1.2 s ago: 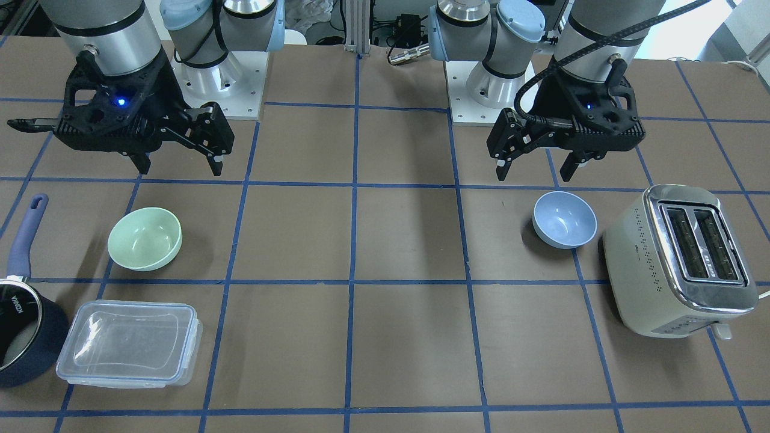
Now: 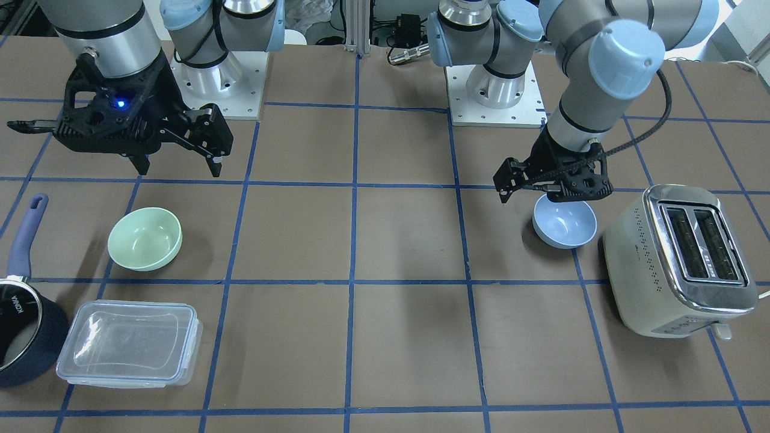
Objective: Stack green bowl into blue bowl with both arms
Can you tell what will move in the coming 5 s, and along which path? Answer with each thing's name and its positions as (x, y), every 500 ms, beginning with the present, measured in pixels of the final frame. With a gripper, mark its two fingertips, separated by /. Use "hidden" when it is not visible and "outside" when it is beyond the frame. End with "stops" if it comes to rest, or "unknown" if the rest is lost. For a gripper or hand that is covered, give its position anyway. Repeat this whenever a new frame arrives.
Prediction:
green bowl: (144, 238) (144, 238) (144, 238) (144, 238) (144, 238) (146, 236) (149, 233) (162, 232) (187, 233) (224, 239) (289, 253)
blue bowl: (564, 220) (564, 220) (564, 220) (553, 228) (538, 238) (489, 249) (420, 261) (376, 270) (362, 277) (351, 283) (351, 283)
robot's left gripper: (549, 196)/(503, 199) (562, 211)/(520, 214) (558, 217)/(520, 219) (542, 224)/(536, 224) (527, 233)/(525, 233) (445, 254)/(443, 255) (366, 265)/(364, 265) (338, 272)/(336, 272) (334, 272)/(320, 274) (410, 241)/(355, 244) (544, 188)/(484, 183)
robot's right gripper: (216, 172)/(150, 170) (214, 173)/(148, 171) (148, 179)/(82, 177) (85, 181)/(25, 182) (96, 197)/(43, 198) (135, 225)/(90, 228) (131, 233)/(114, 234) (121, 233)/(119, 234) (125, 231)/(122, 231) (200, 228)/(198, 227) (280, 246)/(278, 245)

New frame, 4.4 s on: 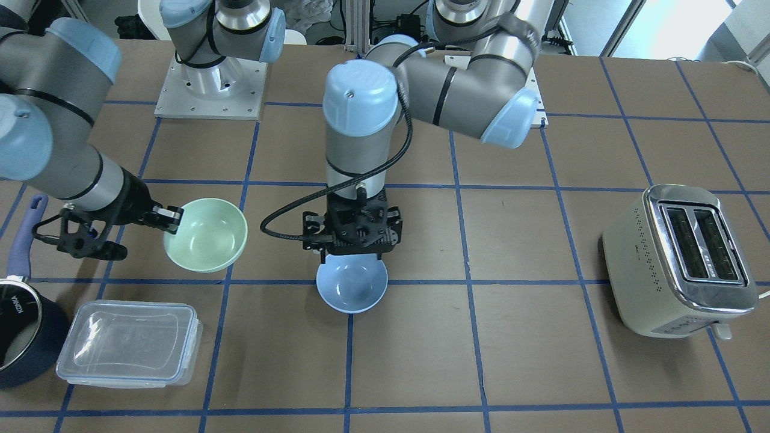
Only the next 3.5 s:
green bowl: (206, 235) (271, 249) (337, 264) (350, 270) stops
robot's left gripper: (374, 257)/(329, 260) (518, 197)/(459, 194) (561, 181)/(500, 177) (572, 185)/(509, 181) stops
robot's right gripper: (175, 228)/(173, 228) (261, 239)/(259, 239) (314, 256)/(311, 255) (324, 262)/(314, 259) (313, 262)/(267, 251) (268, 208)/(209, 201) (221, 152)/(165, 148) (210, 153)/(149, 149)

